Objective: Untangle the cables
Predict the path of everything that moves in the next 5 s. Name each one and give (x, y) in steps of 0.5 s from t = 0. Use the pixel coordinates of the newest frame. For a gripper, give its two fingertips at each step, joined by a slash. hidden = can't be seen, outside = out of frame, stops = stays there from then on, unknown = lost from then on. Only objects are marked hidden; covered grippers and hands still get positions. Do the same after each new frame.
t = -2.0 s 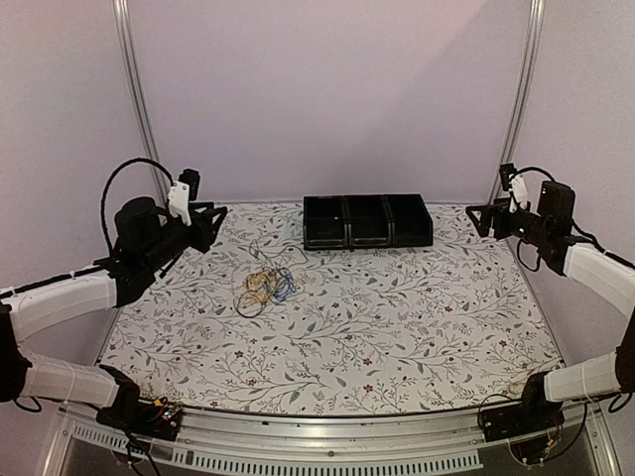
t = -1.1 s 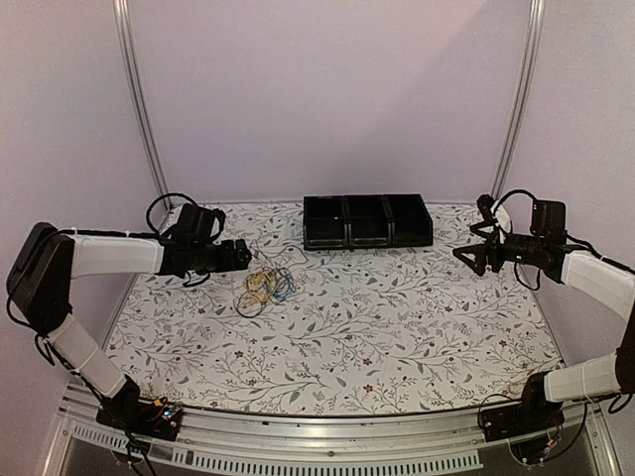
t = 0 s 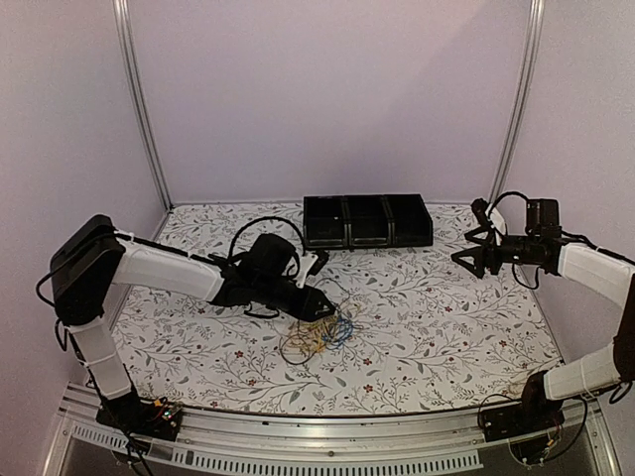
black cable: (319, 292) (319, 293) (319, 293) (319, 293) (319, 293) (322, 289) (321, 227) (332, 196) (335, 191) (335, 195) (335, 198)
robot's left gripper: (323, 306)/(333, 311) (282, 208)/(311, 233) (265, 218)/(292, 231) (230, 210)/(258, 210) (220, 201)/(247, 198) (221, 201)/(246, 198) (252, 217)/(274, 217) (316, 283)/(335, 291) (302, 268)/(324, 277) (253, 212)/(277, 214) (245, 206)/(269, 206)
robot's right gripper: (452, 257)/(465, 237) (418, 267)/(421, 251) (356, 265)/(360, 250) (296, 272)/(307, 261) (286, 289)/(300, 280) (286, 273)/(286, 273) (291, 161)/(291, 161) (305, 135)/(306, 135) (333, 85)/(333, 85) (315, 110)/(315, 110) (314, 145)/(314, 145)

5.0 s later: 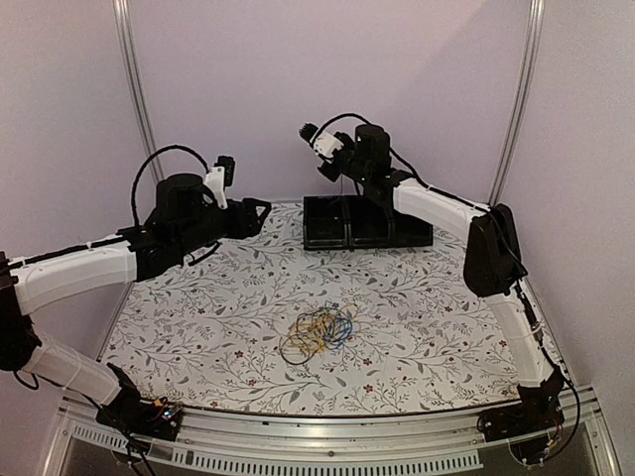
black cable: (335, 198) (323, 217) (322, 209) (323, 208) (325, 214) (325, 222) (325, 233) (319, 256) (319, 257) (319, 252) (320, 236)
robot's left gripper: (245, 206)/(269, 206) (242, 204)/(266, 204) (243, 205)/(267, 204) (244, 206)/(267, 206) (245, 208)/(269, 208) (245, 208)/(268, 208) (245, 208)/(269, 208) (247, 209)/(270, 208) (278, 244)/(296, 244) (301, 282)/(314, 278) (320, 264)/(320, 264)
robot's right gripper: (314, 145)/(314, 145) (314, 199)/(315, 199) (313, 194)/(314, 193) (312, 187)/(314, 186) (323, 199)/(329, 196) (325, 218)/(338, 211) (328, 214)/(343, 193) (344, 232)/(357, 207) (377, 226)/(389, 209) (414, 259)/(426, 238) (418, 262)/(430, 240)

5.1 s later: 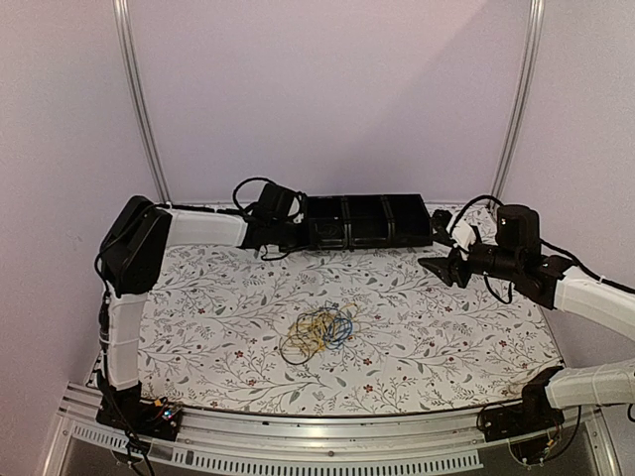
black cable: (320, 231) (320, 216) (321, 216) (321, 220) stops
black cable: (303, 343) (303, 343) (303, 343) (303, 343) (303, 343) (303, 343) (303, 343) (301, 341) (294, 324) (284, 263) (256, 190)
yellow cable: (320, 323) (320, 323) (320, 323) (320, 323) (320, 323) (320, 323) (320, 323) (319, 323) (312, 321) (301, 320) (309, 320)
robot's left gripper: (319, 240)/(319, 240) (324, 199)/(324, 199) (324, 217)/(324, 217) (304, 212)/(322, 215) (278, 235)/(296, 240) (259, 335)/(272, 338) (274, 343)/(283, 344) (280, 341)/(281, 341) (271, 276)/(271, 277) (259, 179)/(259, 179) (205, 5)/(205, 4)
robot's right gripper: (420, 261)/(432, 238) (420, 261)/(433, 238) (420, 263)/(433, 241) (420, 264)/(432, 242) (417, 273)/(427, 250) (375, 305)/(375, 285) (345, 336)/(343, 318) (346, 336)/(344, 318) (319, 301)/(316, 269) (287, 321)/(285, 302) (291, 338)/(291, 331)

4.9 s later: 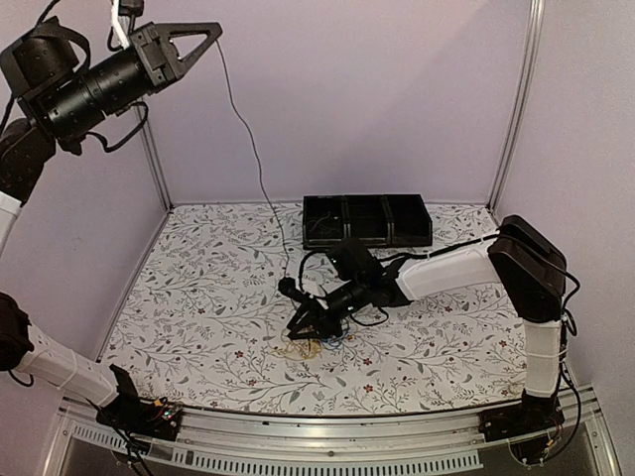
black cable: (263, 188) (266, 187) (308, 184) (320, 190) (321, 178) (321, 215) (316, 172) (318, 187) (321, 204) (324, 219) (325, 224)
robot's left gripper: (221, 30)/(221, 30) (234, 7)/(235, 7) (278, 40)/(278, 40) (298, 50)/(299, 50) (290, 58)/(290, 58) (304, 106)/(304, 106) (292, 51)/(292, 51) (270, 51)/(270, 51) (292, 93)/(292, 93) (314, 170)/(314, 170) (312, 149)/(312, 149)
robot's right gripper: (290, 338)/(289, 330) (309, 331)/(311, 320) (361, 306)/(359, 276) (420, 310)/(426, 283) (421, 305)/(429, 279) (422, 307)/(430, 282) (421, 309)/(429, 285) (422, 310)/(430, 286) (423, 313)/(430, 289) (423, 314)/(430, 290) (423, 317)/(430, 295)

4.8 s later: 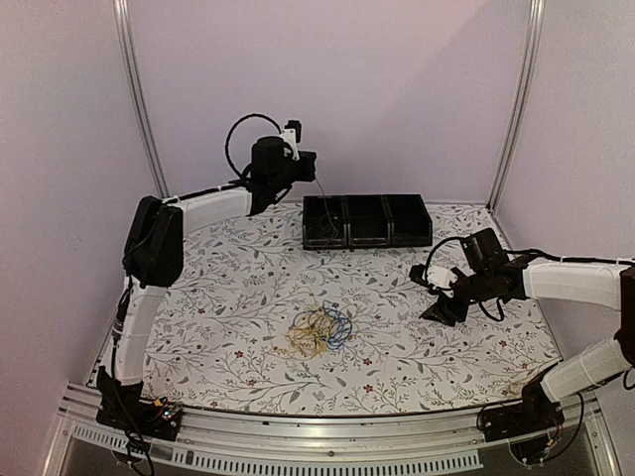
black cable: (325, 222) (325, 227) (325, 244) (324, 246) (324, 246) (324, 246) (326, 244) (326, 239) (326, 224) stops
robot's left gripper: (313, 156)/(313, 156) (317, 162)/(317, 163) (328, 207)/(328, 207) (321, 208)/(334, 213) (310, 185)/(327, 190) (308, 247)/(324, 250) (314, 254)/(328, 256) (327, 250)/(327, 250) (324, 208)/(324, 208) (326, 210)/(327, 210) (325, 211)/(335, 213)
robot's right gripper: (423, 316)/(430, 293) (423, 319)/(430, 297) (423, 321)/(430, 298) (423, 323)/(430, 301) (424, 324)/(430, 302) (422, 329)/(427, 307) (422, 329)/(428, 307) (423, 331)/(428, 309) (423, 333)/(428, 311) stops

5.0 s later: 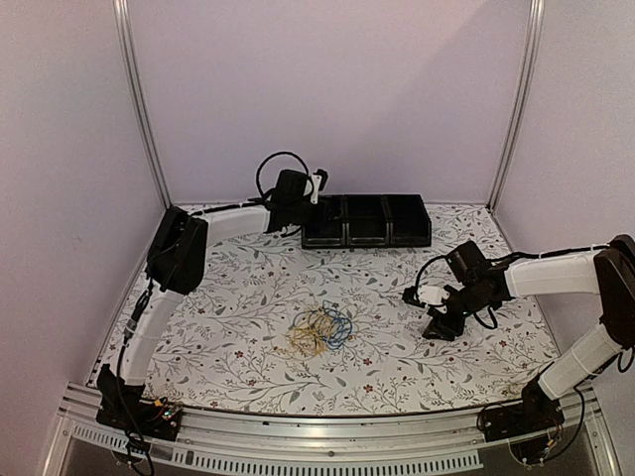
yellow cable: (315, 319) (315, 319) (315, 319) (315, 319) (315, 319) (315, 319) (313, 297) (317, 271) (333, 240) (375, 176) (392, 154)
robot's left gripper: (324, 210)/(335, 213) (305, 169)/(321, 172) (261, 168)/(296, 180) (225, 200)/(263, 212) (245, 212)/(263, 217) (243, 205)/(261, 208) (271, 225)/(287, 236) (300, 275)/(317, 295) (333, 282)/(333, 282) (336, 269)/(339, 270) (332, 298)/(340, 304)
robot's right gripper: (424, 336)/(429, 315) (423, 338)/(428, 317) (421, 321)/(426, 299) (408, 242)/(417, 212) (339, 285)/(342, 263) (310, 298)/(311, 288) (307, 255)/(307, 255) (310, 219)/(310, 219) (319, 186)/(319, 186) (383, 105)/(383, 105) (410, 56)/(410, 55)

